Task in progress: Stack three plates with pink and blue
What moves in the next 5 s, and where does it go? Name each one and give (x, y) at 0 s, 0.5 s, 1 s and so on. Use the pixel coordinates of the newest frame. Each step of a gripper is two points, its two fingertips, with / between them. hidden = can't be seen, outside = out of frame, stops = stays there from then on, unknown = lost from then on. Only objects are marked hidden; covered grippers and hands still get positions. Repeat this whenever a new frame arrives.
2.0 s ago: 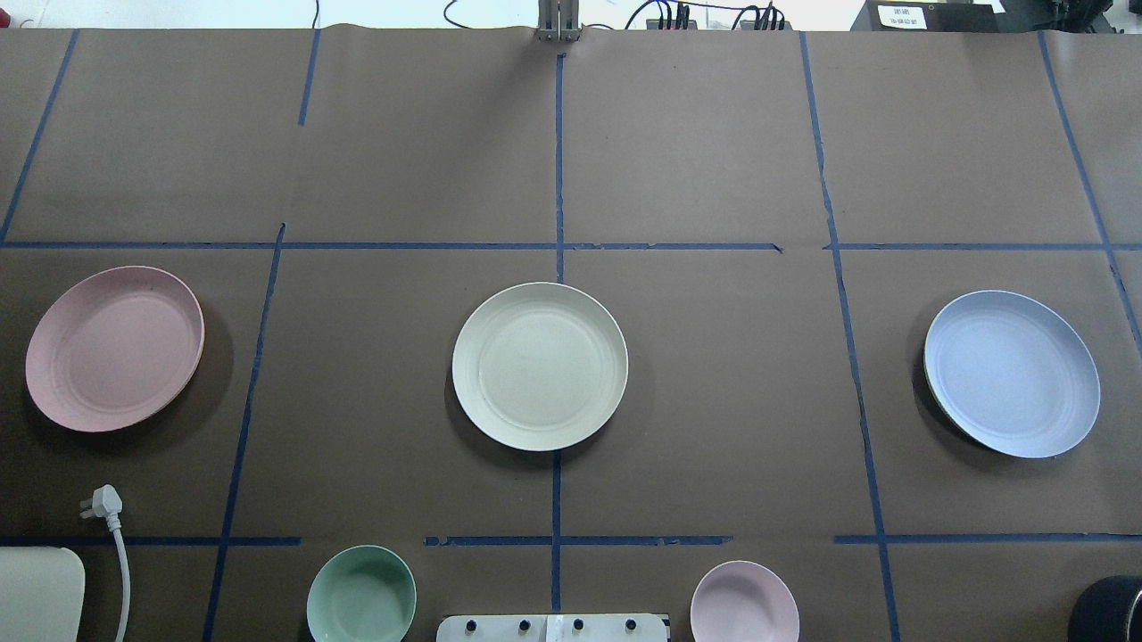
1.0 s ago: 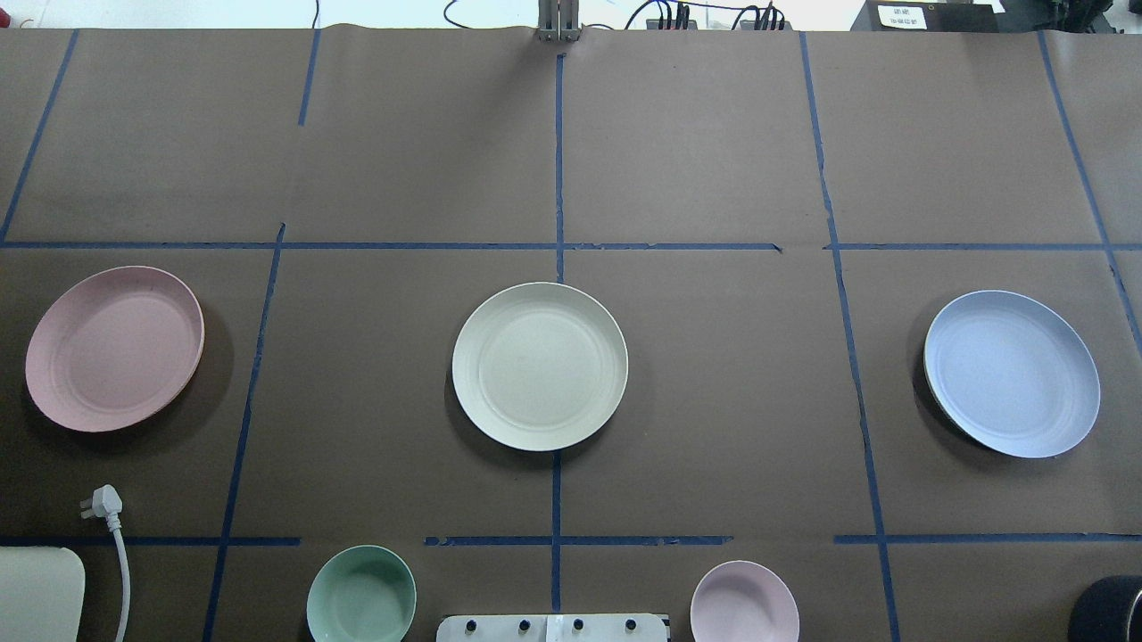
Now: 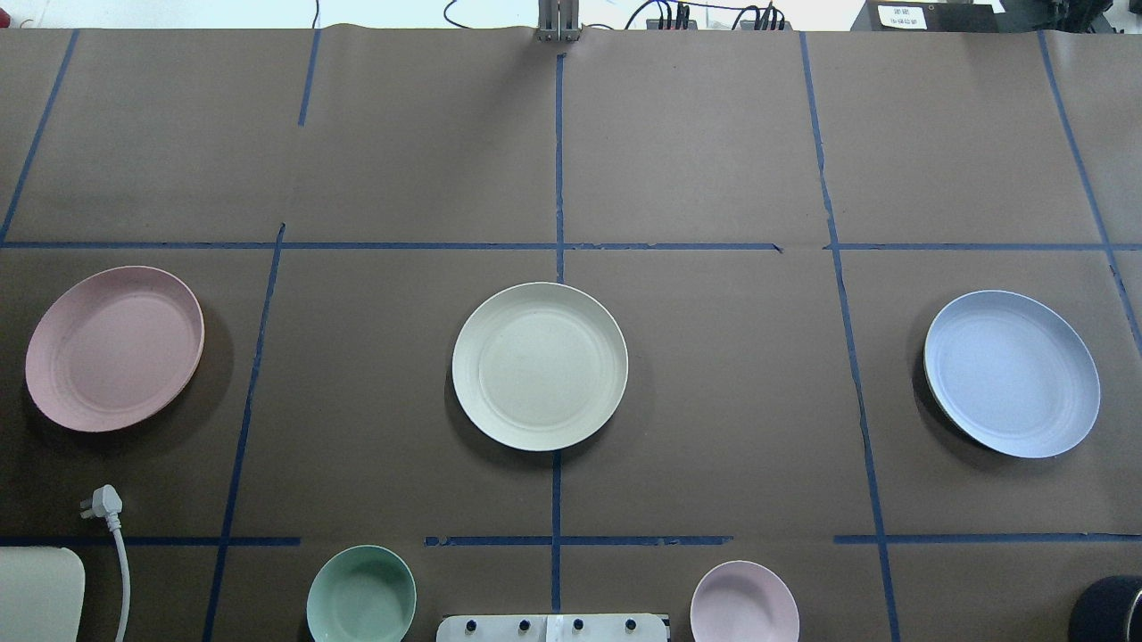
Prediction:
pink plate: (114, 348) (114, 348) (114, 348) (119, 353) (143, 346) (193, 300) (254, 260) (470, 307) (532, 333) (539, 352) (541, 362)
robot's left gripper: outside outside/(34, 336) outside/(60, 355) (23, 364)/(63, 362) (54, 372)/(58, 371) (28, 337)/(31, 336) (161, 287)/(164, 285) (389, 351)/(392, 349) (447, 372)/(450, 370) (452, 378)/(462, 372) (430, 389)/(484, 355)
robot's right gripper: outside outside outside outside outside outside outside outside outside outside (1136, 302)/outside

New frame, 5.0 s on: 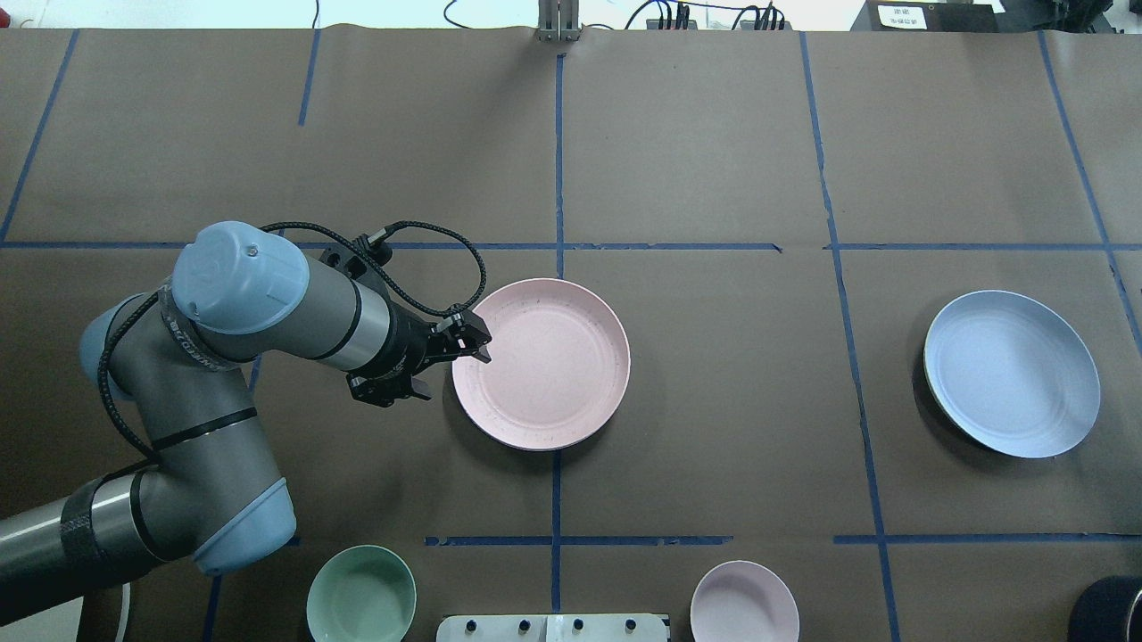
blue plate: (1012, 373) (1012, 373) (1012, 373) (1014, 373) (1010, 369) (993, 332) (923, 274) (743, 220) (614, 253) (536, 323) (539, 346)
robot's left gripper: (433, 389)/(482, 358) (403, 373)/(463, 333) (388, 362)/(448, 320) (368, 352)/(428, 309) (340, 343)/(401, 303) (256, 294)/(322, 265) (99, 223)/(176, 209) outside/(72, 230) outside/(34, 243) outside outside
robot's right gripper: (1140, 300)/outside (1089, 341)/outside (1064, 365)/(1120, 367) (1057, 374)/(1099, 374) (1073, 366)/(1081, 366) (1077, 330)/(1079, 330) (1033, 252)/(1035, 253) (854, 199)/(856, 200) (670, 276)/(673, 277) (622, 334)/(626, 336) (610, 338)/(647, 347)

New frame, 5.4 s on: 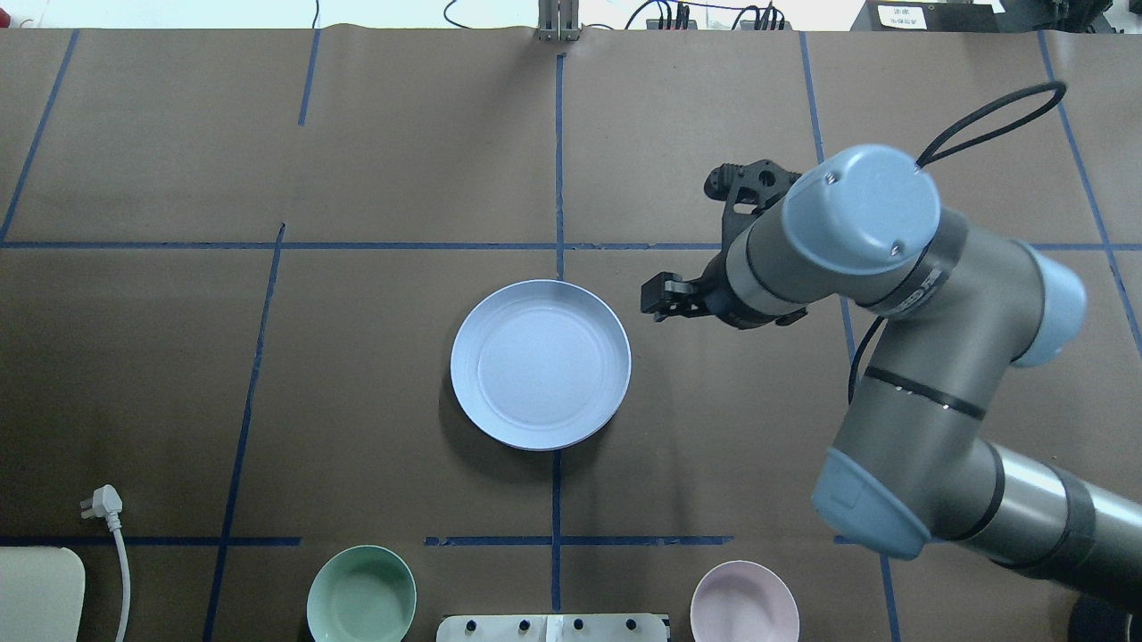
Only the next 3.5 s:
robot's right gripper: (655, 315)/(729, 322) (812, 258)/(887, 249) (1039, 221)/(1107, 204) outside outside outside outside outside

